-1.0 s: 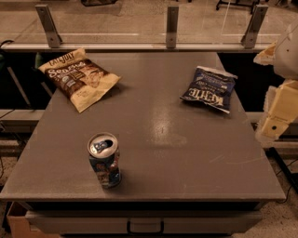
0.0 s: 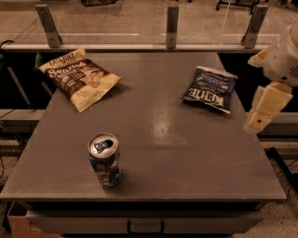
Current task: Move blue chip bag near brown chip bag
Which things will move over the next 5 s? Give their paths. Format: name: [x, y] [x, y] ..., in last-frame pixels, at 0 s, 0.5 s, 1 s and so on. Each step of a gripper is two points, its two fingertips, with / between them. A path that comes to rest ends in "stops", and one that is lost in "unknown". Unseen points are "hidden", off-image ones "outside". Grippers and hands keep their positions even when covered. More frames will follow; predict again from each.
blue chip bag: [210, 89] [210, 89] [209, 88] [208, 86] [211, 76] [217, 63] [223, 49] [215, 51] [193, 53] [175, 61] [162, 72]
robot gripper: [249, 131]/[249, 62] [230, 118]/[238, 63] [219, 112]/[228, 69] [210, 106]/[219, 77] [212, 93]/[220, 70] [219, 77]/[227, 56] [225, 61]/[234, 41] [216, 62]/[225, 42] [195, 64]/[203, 44] [177, 72]/[181, 52] [164, 82]/[167, 63]

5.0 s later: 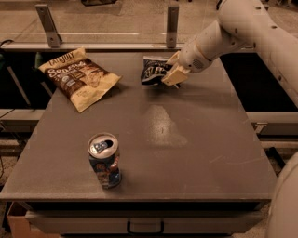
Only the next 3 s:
blue chip bag: [162, 72] [153, 78] [143, 84] [135, 88] [133, 90] stops
robot gripper: [164, 82]/[167, 63] [156, 89]/[158, 69] [146, 95]/[147, 75] [139, 101]/[138, 76] [140, 109]/[134, 72] [150, 101]/[148, 53] [166, 88]/[169, 40]

